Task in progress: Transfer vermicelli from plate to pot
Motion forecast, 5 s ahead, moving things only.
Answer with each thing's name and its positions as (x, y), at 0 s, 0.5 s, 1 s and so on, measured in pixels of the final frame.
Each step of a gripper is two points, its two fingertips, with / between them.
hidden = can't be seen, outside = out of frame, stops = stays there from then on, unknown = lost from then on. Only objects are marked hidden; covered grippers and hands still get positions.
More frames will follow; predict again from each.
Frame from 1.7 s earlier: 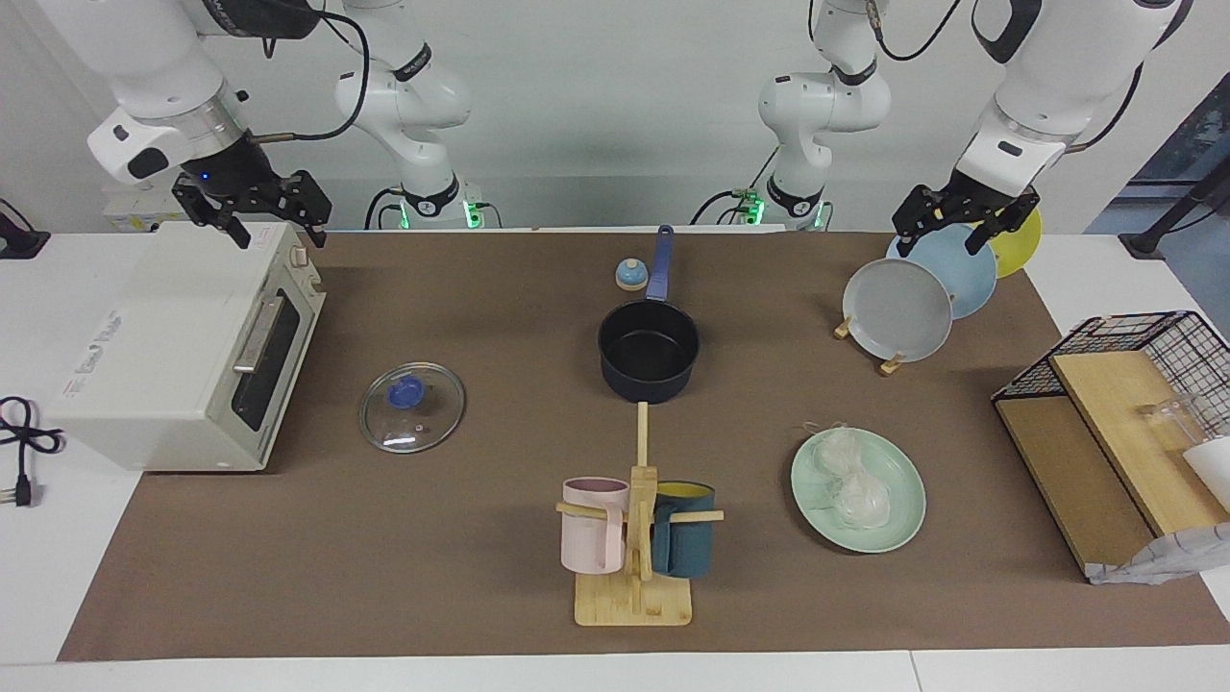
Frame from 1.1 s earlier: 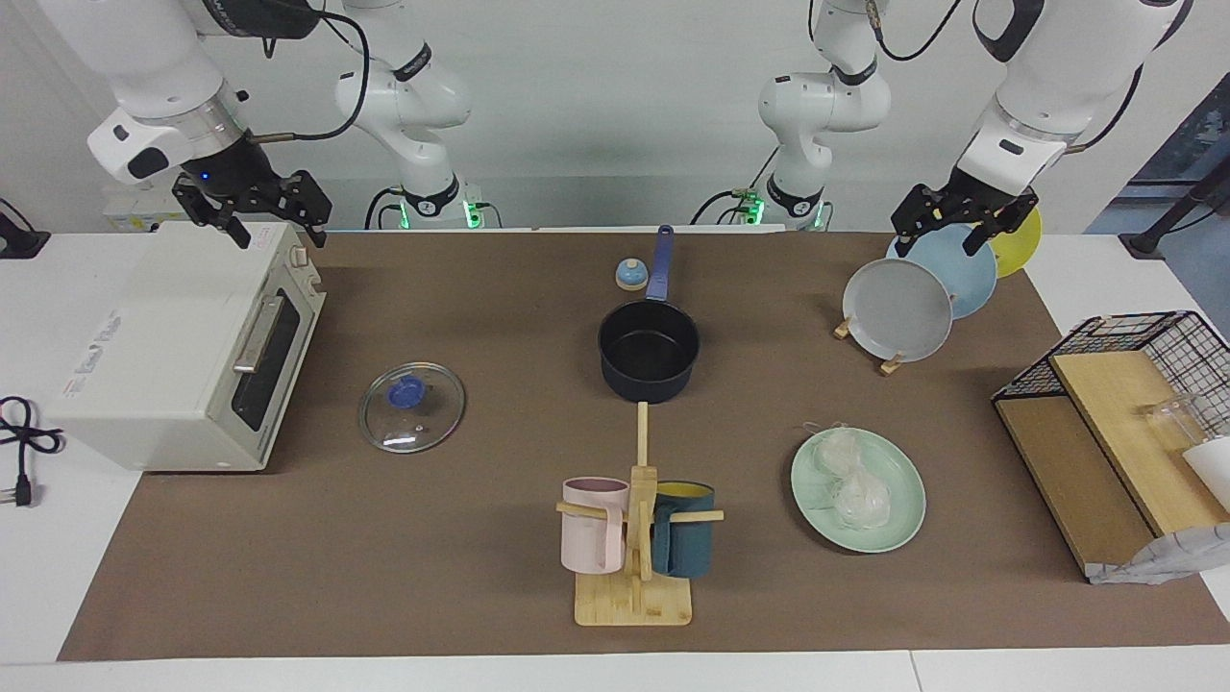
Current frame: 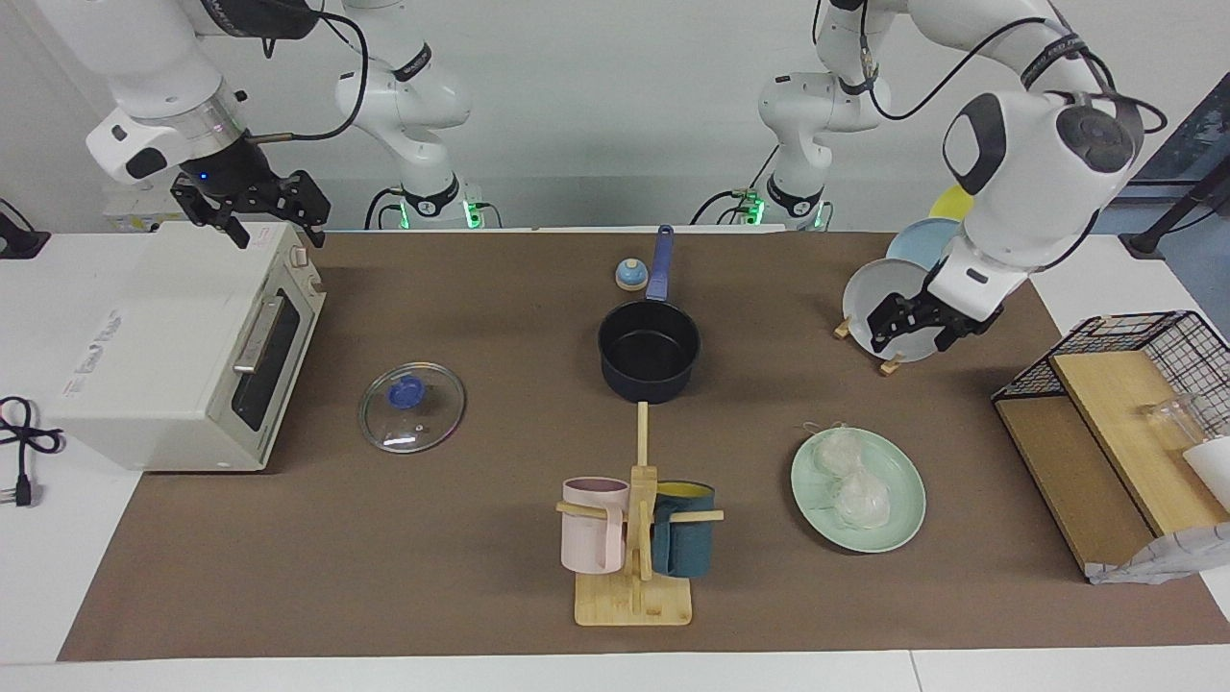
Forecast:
white vermicelli bundle: (851, 482) (851, 482) (853, 485) (856, 488) (866, 488) (848, 428) (775, 332) (667, 320) (653, 337) (650, 352) (650, 354)
robot's left gripper: (878, 359)/(937, 356) (843, 441)/(899, 439) (821, 463)/(875, 462) (826, 465)/(871, 465) (849, 469)/(867, 469) (855, 391)/(868, 390) (731, 290)/(746, 289) (647, 295)/(659, 294) (635, 316)/(646, 315) (634, 341)/(646, 340) (650, 342)/(694, 338)
robot's right gripper: (249, 244)/(318, 243) (251, 246)/(319, 244) (296, 325)/(362, 320) (343, 402)/(403, 396) (386, 416)/(441, 406) (392, 418)/(445, 406) (381, 414)/(433, 401) (380, 411)/(432, 398) (385, 408)/(432, 396) stops

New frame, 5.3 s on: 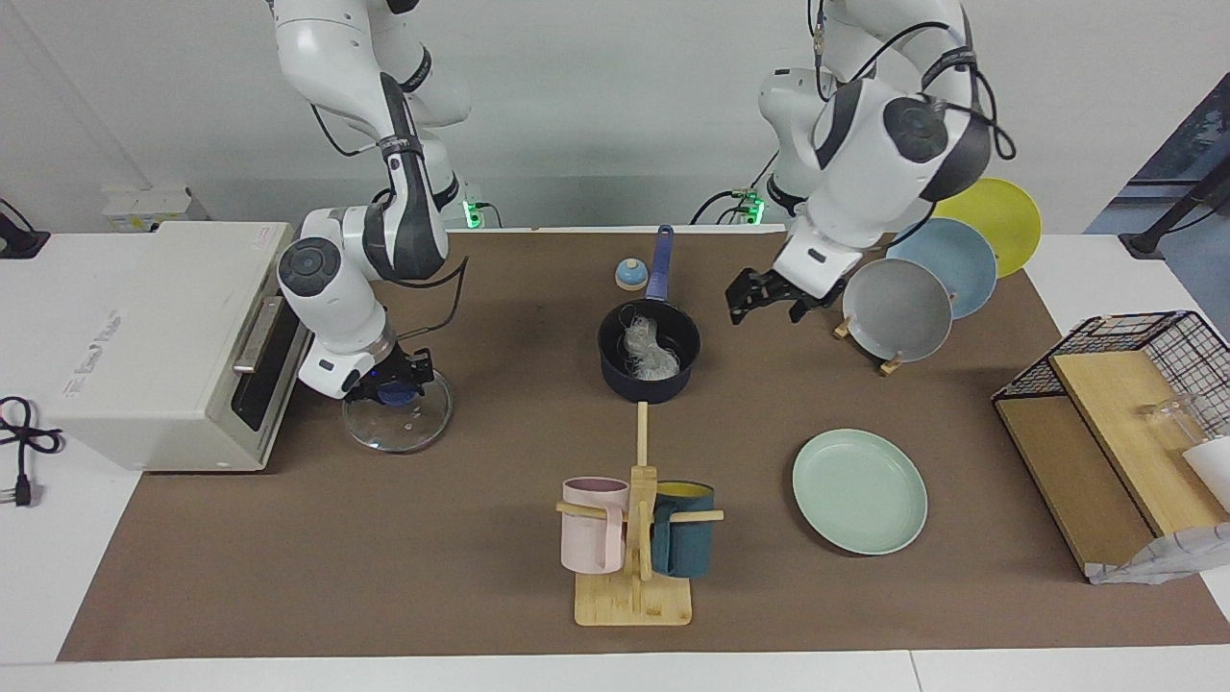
glass lid with blue knob: (398, 408) (414, 391) (504, 358) (598, 337) (630, 331) (641, 334) (644, 337) (648, 335) (652, 330) (651, 332) (646, 340)
robot's left gripper: (747, 321)/(801, 318) (856, 284)/(914, 282) (875, 278)/(934, 275) (904, 255)/(966, 249) stops
robot's right gripper: (387, 405)/(422, 396) (382, 389)/(419, 379) (496, 348)/(535, 342) (603, 319)/(640, 316) (633, 319)/(668, 317) (635, 320)/(669, 319) (636, 325)/(669, 326) (637, 324)/(670, 324) (649, 318)/(681, 316) (646, 321)/(678, 319) (639, 331)/(672, 328)

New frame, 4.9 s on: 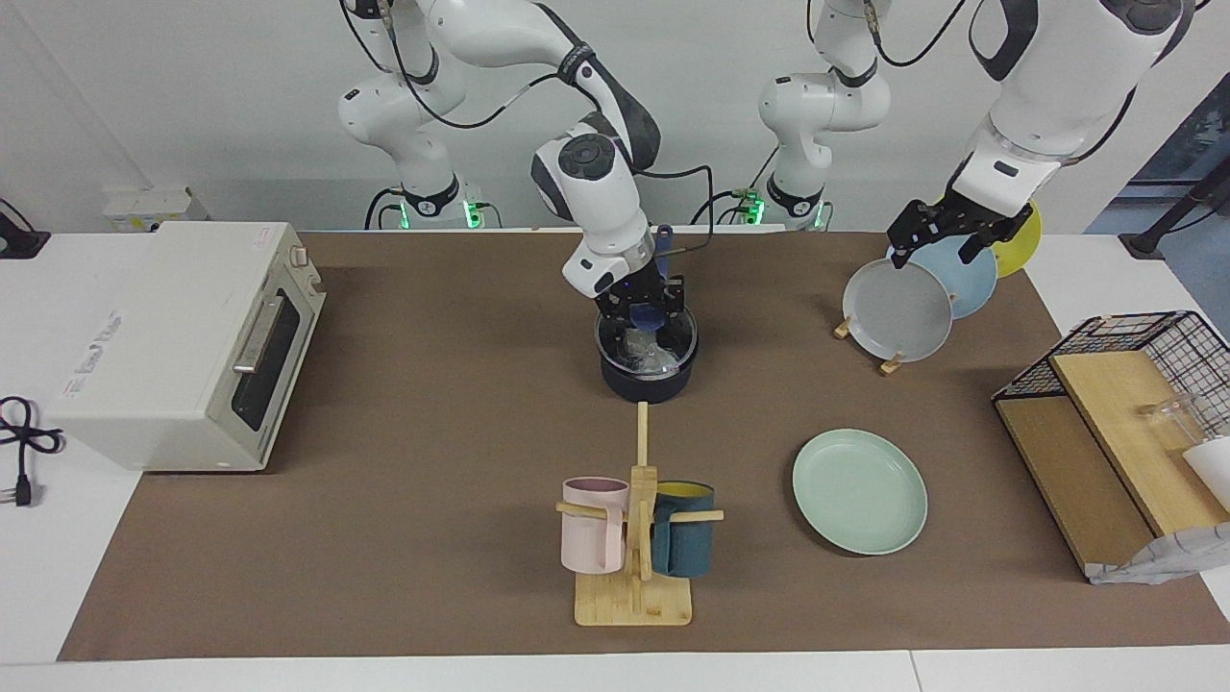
robot's right gripper: (639, 330)/(672, 327) (640, 333)/(673, 330) (642, 337)/(676, 334) (625, 334)/(678, 328) (547, 315)/(607, 311) (361, 279)/(425, 276) (335, 269)/(402, 267) (306, 273)/(372, 271) (281, 271)/(348, 271) stops

